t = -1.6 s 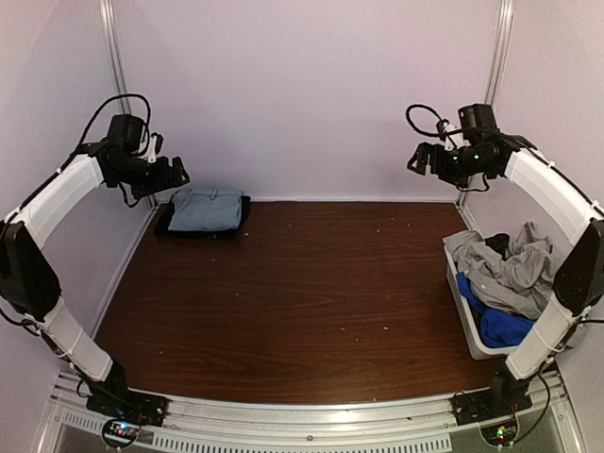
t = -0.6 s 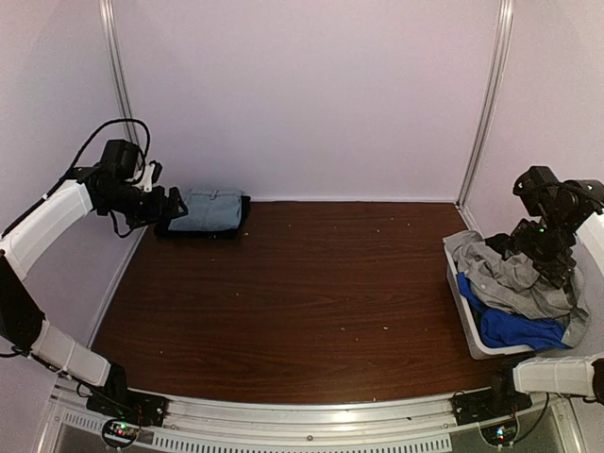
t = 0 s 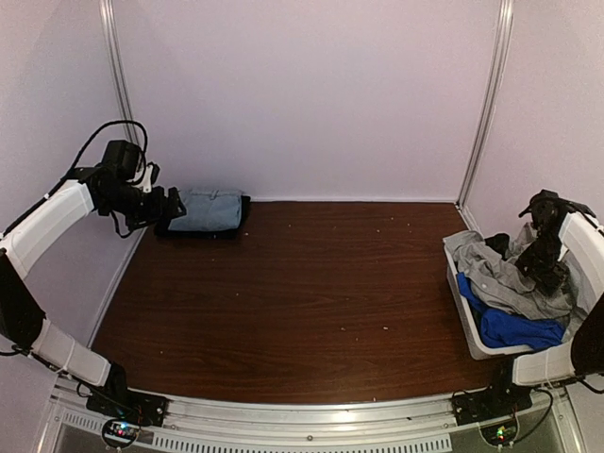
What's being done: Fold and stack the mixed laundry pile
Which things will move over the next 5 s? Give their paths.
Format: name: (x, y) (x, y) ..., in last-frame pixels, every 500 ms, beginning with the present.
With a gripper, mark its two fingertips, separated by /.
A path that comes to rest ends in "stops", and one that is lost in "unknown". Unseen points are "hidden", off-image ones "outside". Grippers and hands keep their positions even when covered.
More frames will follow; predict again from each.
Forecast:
grey long-sleeved shirt: (522, 277) (439, 242) (357, 208) (311, 198) (329, 229) (347, 259) (356, 275) (322, 280) (275, 287) (289, 306) (293, 309)
robot's left gripper: (155, 222)/(186, 212) (151, 221)/(182, 210) (151, 222)/(182, 207) (144, 219)/(173, 200) (166, 216)/(194, 202) (229, 254)/(253, 252) (251, 271)/(263, 270) (163, 248)/(163, 248) (318, 250)/(319, 251) (222, 215)/(249, 223) (214, 282)/(233, 280)
robot's right gripper: (527, 274)/(546, 292) (516, 191)/(517, 191) (359, 77)/(359, 78) (369, 64)/(369, 64) (422, 179)/(446, 199) (374, 225)/(406, 234) (397, 219)/(433, 228) (361, 222)/(391, 231) (369, 222)/(398, 234) (357, 229)/(383, 239) (296, 266)/(321, 273)

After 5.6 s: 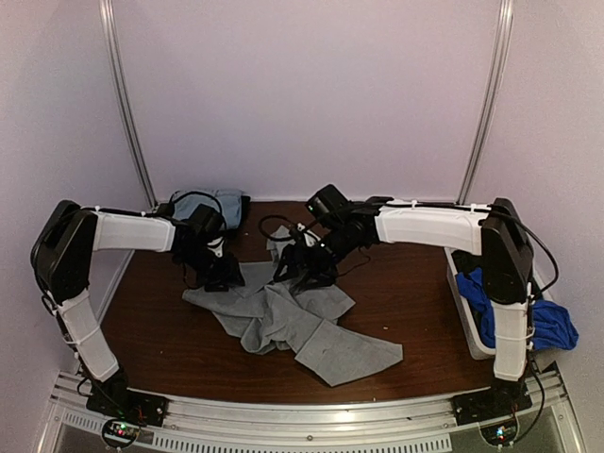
grey long-sleeved shirt: (293, 309) (295, 310) (298, 309) (297, 328) (296, 335) (297, 335) (299, 333) (302, 330) (304, 327) (300, 309) (292, 299)
robot's left gripper: (229, 289)/(244, 284) (232, 279)/(234, 278) (196, 243)/(196, 243) (183, 275)/(184, 275) (177, 271)/(191, 264) (172, 292)/(192, 279) (179, 303)/(196, 292) (185, 313)/(201, 302) (194, 300)/(201, 295) (196, 270)/(196, 270) (193, 214)/(193, 214)
robot's right gripper: (276, 280)/(301, 286) (302, 296)/(303, 296) (372, 280)/(372, 280) (407, 316)/(419, 318) (333, 250)/(361, 246) (292, 281)/(320, 267) (319, 272)/(319, 272) (319, 239)/(320, 239) (337, 221)/(338, 221) (362, 201)/(363, 202) (449, 123)/(449, 124)

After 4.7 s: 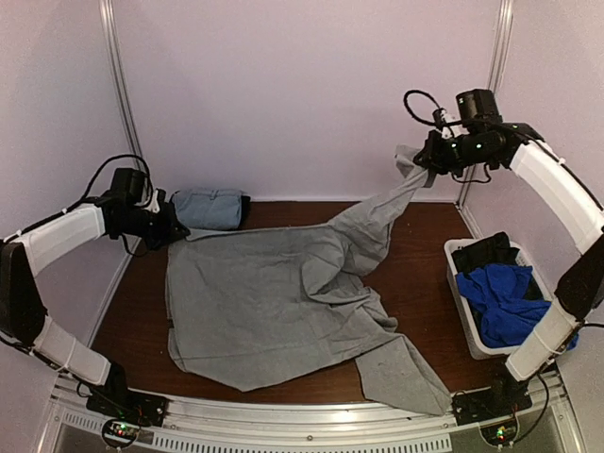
grey long-sleeved shirt: (295, 294) (290, 302) (291, 313) (293, 318) (293, 318) (293, 318) (293, 318) (293, 318) (297, 333) stops
robot's left gripper: (189, 234)/(189, 233) (193, 223)/(193, 223) (195, 252)/(195, 252) (195, 253)/(195, 253) (194, 253)/(194, 252) (189, 251)/(190, 250) (191, 252)/(191, 252) (191, 252)/(191, 252) (187, 258)/(188, 258) (181, 263)/(181, 262) (185, 259)/(185, 259)
robot's right gripper: (413, 161)/(414, 161) (395, 140)/(395, 141) (307, 302)/(335, 284) (341, 275)/(358, 280) (321, 279)/(345, 284) (382, 307)/(393, 303) (321, 267)/(346, 261) (314, 285)/(334, 275) (362, 322)/(377, 309) (413, 316)/(431, 306) (372, 319)/(394, 320)

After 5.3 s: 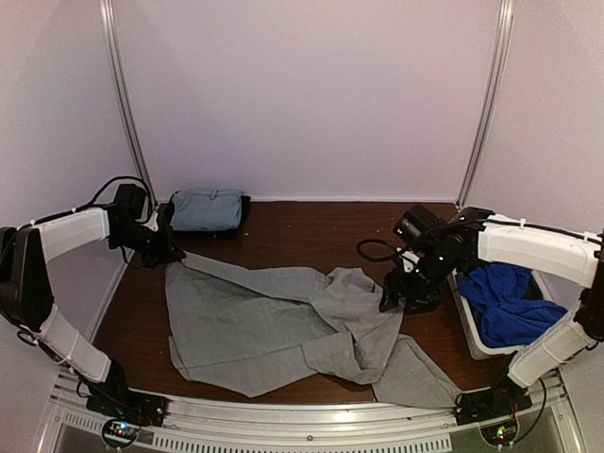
grey long-sleeved shirt: (299, 333) (297, 320) (303, 290) (339, 224) (336, 204) (322, 274) (316, 307) (316, 305) (317, 297) (320, 286) (320, 286)
robot's left gripper: (184, 257)/(184, 256) (184, 256)/(184, 256) (184, 202)/(184, 202) (181, 137)/(181, 136) (160, 91)/(160, 91) (216, 187)/(225, 178) (188, 225)/(212, 210) (203, 287)/(214, 283) (211, 273)/(213, 273) (199, 257)/(214, 252) (186, 315)/(199, 310)
robot's right gripper: (380, 309)/(405, 313) (391, 315)/(402, 318) (420, 193)/(421, 193) (496, 101)/(496, 102) (549, 27)/(549, 27) (405, 110)/(425, 123) (390, 181)/(416, 195) (367, 295)/(396, 299) (362, 264)/(388, 268) (358, 232)/(386, 236) (388, 352)/(413, 355)

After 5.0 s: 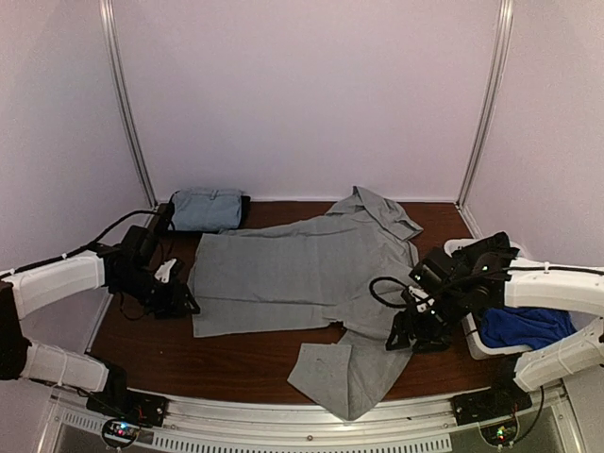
grey long-sleeved shirt: (320, 286) (320, 286) (320, 286) (320, 286) (320, 286) (322, 286) (320, 288) (315, 292) (322, 280) (320, 275) (319, 272)
robot's left gripper: (186, 315)/(199, 311) (185, 314)/(198, 309) (181, 316)/(195, 311) (181, 324)/(193, 320) (180, 339)/(191, 333) (193, 338)/(201, 334) (192, 336)/(192, 336) (177, 335)/(177, 335) (184, 294)/(185, 294) (192, 293)/(192, 293) (194, 280)/(194, 280)
robot's right gripper: (386, 348)/(412, 352) (400, 365)/(420, 367) (399, 362)/(409, 362) (410, 364)/(410, 364) (411, 353)/(411, 353) (416, 348)/(416, 348) (419, 343)/(419, 343) (421, 332)/(422, 332) (416, 266)/(416, 266) (404, 258)/(404, 258) (403, 244)/(403, 244)

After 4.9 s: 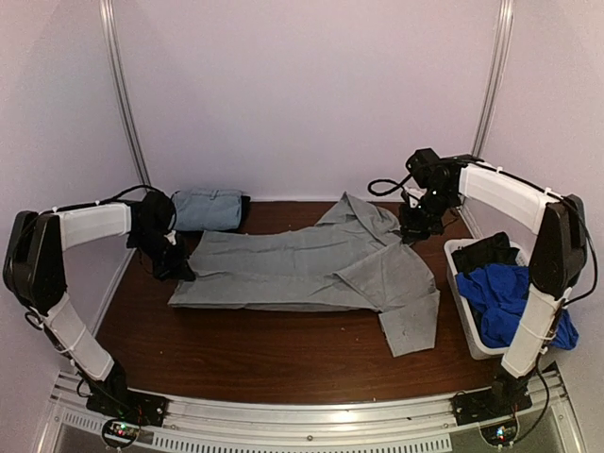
grey long-sleeved shirt: (319, 272) (317, 273) (315, 275) (313, 276) (313, 276) (313, 276) (311, 275) (305, 268) (308, 260) (305, 267) (304, 269)
robot's left gripper: (194, 278)/(194, 278) (194, 285)/(194, 285) (192, 291)/(192, 291) (185, 300)/(194, 296) (190, 279)/(214, 273) (201, 283)/(226, 278) (190, 277)/(217, 273) (182, 262)/(213, 258) (180, 250)/(211, 246) (216, 292)/(231, 292) (284, 291)/(292, 293)
robot's right gripper: (405, 241)/(405, 241) (401, 253)/(401, 253) (394, 256)/(394, 256) (384, 274)/(406, 275) (406, 308)/(431, 310) (385, 345)/(410, 339) (391, 349)/(392, 349) (332, 220)/(333, 220) (322, 144)/(323, 144) (348, 235)/(349, 235) (364, 198)/(365, 199)

